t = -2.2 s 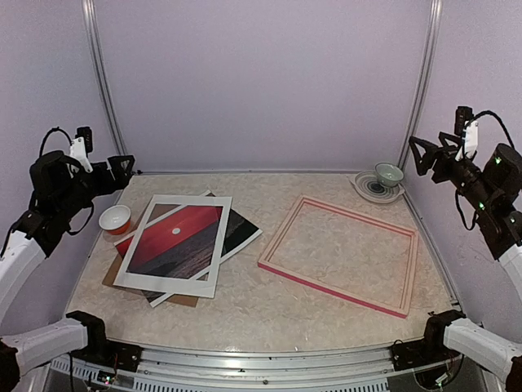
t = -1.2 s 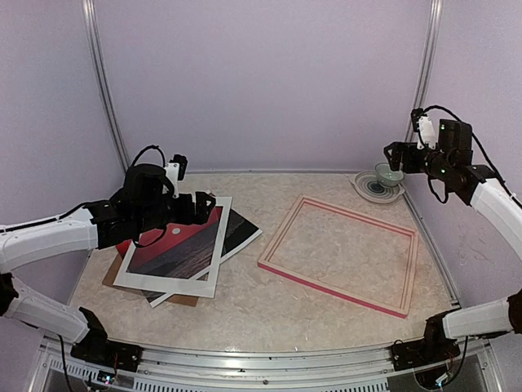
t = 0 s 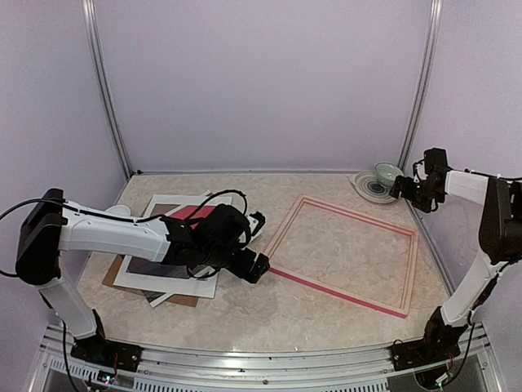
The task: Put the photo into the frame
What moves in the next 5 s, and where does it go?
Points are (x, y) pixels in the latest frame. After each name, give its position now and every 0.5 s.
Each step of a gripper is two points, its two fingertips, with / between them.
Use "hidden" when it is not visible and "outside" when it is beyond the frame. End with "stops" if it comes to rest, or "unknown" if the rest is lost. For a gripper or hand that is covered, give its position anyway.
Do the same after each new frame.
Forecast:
pink wooden picture frame: (345, 246) (345, 246) (345, 246) (344, 247) (342, 247) (337, 247) (336, 249) (337, 248) (336, 244) (331, 241) (327, 243)
robot's left gripper: (240, 251)/(268, 268) (245, 263)/(271, 281) (248, 266)/(274, 283) (246, 260)/(274, 274) (242, 251)/(271, 262) (246, 243)/(275, 252) (248, 244)/(276, 253) (258, 240)/(286, 247) (264, 227)/(292, 232) (263, 221)/(290, 224) (264, 219)/(291, 220)
robot's right gripper: (391, 193)/(413, 204) (387, 207)/(409, 218) (385, 212)/(406, 223) (384, 216)/(406, 227) (384, 218)/(404, 230) (381, 224)/(401, 236) (383, 230)/(404, 242) (384, 233)/(406, 246) (383, 234)/(404, 247) (377, 237)/(398, 250) (374, 244)/(395, 257)

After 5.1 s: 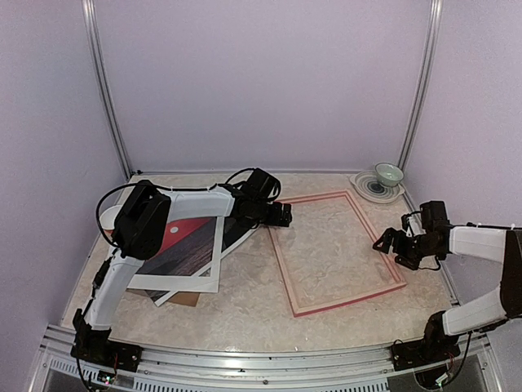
robot's left gripper: (265, 219)/(291, 220) (265, 217)/(291, 218) (264, 215)/(290, 216) (257, 207)/(284, 208) (228, 193)/(258, 194) (204, 180)/(239, 180) (197, 182)/(231, 182) (183, 220)/(216, 224) (169, 234)/(200, 231) (152, 247)/(180, 239) (149, 253)/(175, 243)
robot's right gripper: (374, 246)/(395, 259) (368, 253)/(389, 266) (363, 257)/(385, 270) (369, 240)/(393, 252) (369, 224)/(394, 233) (375, 180)/(396, 186) (376, 182)/(393, 191) (374, 198)/(399, 209) (317, 220)/(345, 222) (237, 240)/(265, 236) (220, 255)/(243, 253)

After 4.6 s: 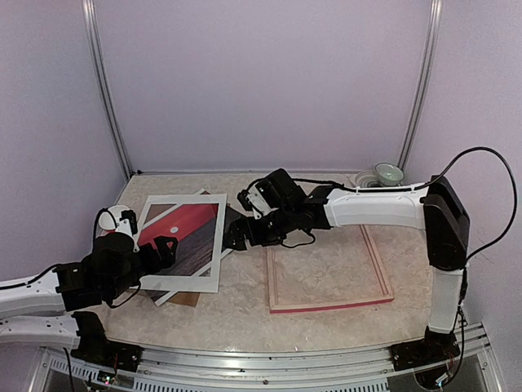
robot's left gripper: (149, 249)/(176, 240) (149, 254)/(176, 244) (153, 257)/(179, 248) (155, 259)/(181, 250) (155, 263)/(182, 254) (157, 275)/(184, 267) (160, 281)/(188, 273) (167, 280)/(194, 272) (167, 281)/(194, 273) (165, 282)/(191, 273) (158, 273)/(182, 262)
robot's right gripper: (226, 244)/(253, 241) (218, 257)/(241, 256) (224, 266)/(247, 264) (228, 256)/(252, 248) (214, 263)/(237, 260) (213, 265)/(237, 266) (212, 262)/(234, 267) (211, 257)/(230, 266) (213, 262)/(224, 268) (223, 266)/(223, 266) (227, 255)/(227, 256)

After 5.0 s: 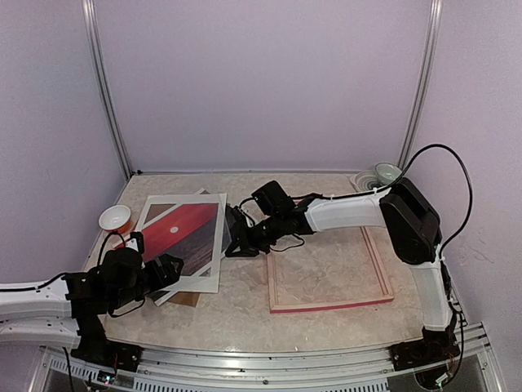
clear acrylic sheet: (185, 237) (213, 237) (244, 236) (271, 236) (294, 239) (309, 242) (316, 244) stops
robot's left gripper: (158, 273)/(182, 262) (156, 271)/(180, 260) (157, 269)/(182, 258) (163, 270)/(188, 260) (174, 271)/(200, 262) (205, 265)/(234, 258) (230, 264)/(259, 259) (241, 264)/(270, 260) stops
robot's right gripper: (228, 255)/(228, 255) (257, 252)/(257, 252) (287, 252)/(287, 252) (312, 250)/(312, 251) (337, 260)/(337, 260) (354, 265)/(354, 265) (364, 266)/(367, 266) (371, 266)/(374, 267) (372, 266)/(374, 266) stops

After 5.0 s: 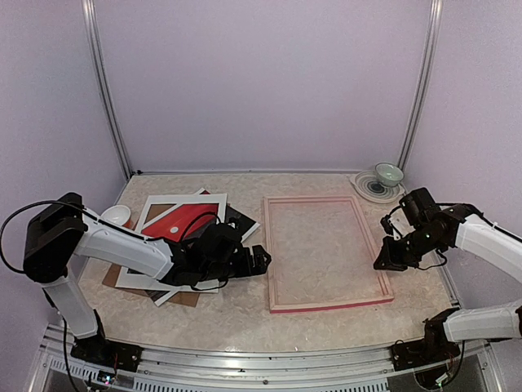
robot's left gripper: (241, 263)/(270, 259) (233, 261)/(261, 255) (231, 259)/(259, 252) (231, 259)/(259, 252) (230, 259)/(258, 251) (231, 259)/(259, 251) (233, 267)/(262, 260) (245, 255)/(275, 248) (244, 261)/(273, 257) (249, 260)/(268, 258) (249, 259)/(267, 258)
robot's right gripper: (375, 266)/(377, 266) (376, 265)/(378, 265) (377, 265)/(379, 265) (377, 266)/(379, 266) (378, 266)/(380, 266) (372, 266)/(382, 268) (363, 261)/(381, 266) (358, 260)/(379, 269) (358, 255)/(377, 268) (356, 249)/(374, 261) (353, 248)/(372, 258)

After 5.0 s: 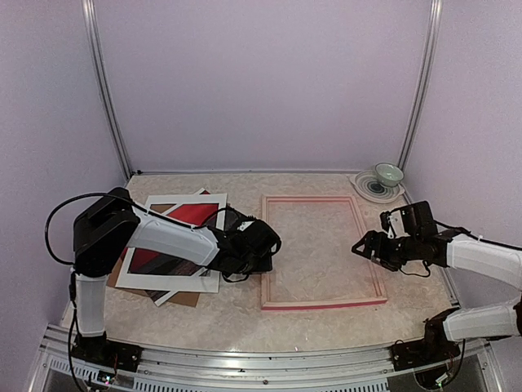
pink wooden picture frame: (315, 245) (311, 244) (307, 243) (306, 243) (306, 243) (306, 242) (305, 242) (305, 242) (305, 242) (309, 242) (312, 242)
clear acrylic sheet: (315, 244) (311, 243) (307, 242) (306, 242) (306, 242) (306, 240) (308, 234) (312, 229) (318, 225) stops
robot's left gripper: (249, 259)/(267, 258) (248, 258)/(262, 258) (249, 259)/(260, 259) (248, 262)/(259, 262) (244, 249)/(262, 248) (227, 241)/(247, 239) (222, 244)/(241, 241) (220, 258)/(239, 256) (229, 262)/(244, 261) (242, 261)/(256, 261) (242, 261)/(258, 261)
robot's right gripper: (353, 248)/(372, 258) (344, 246)/(363, 256) (337, 235)/(353, 246) (334, 232)/(344, 241) (338, 227)/(341, 233) (336, 226)/(337, 229) (335, 214)/(335, 216) (336, 202)/(336, 204) (338, 189)/(338, 190) (339, 186)/(339, 188) (336, 185)/(336, 187)

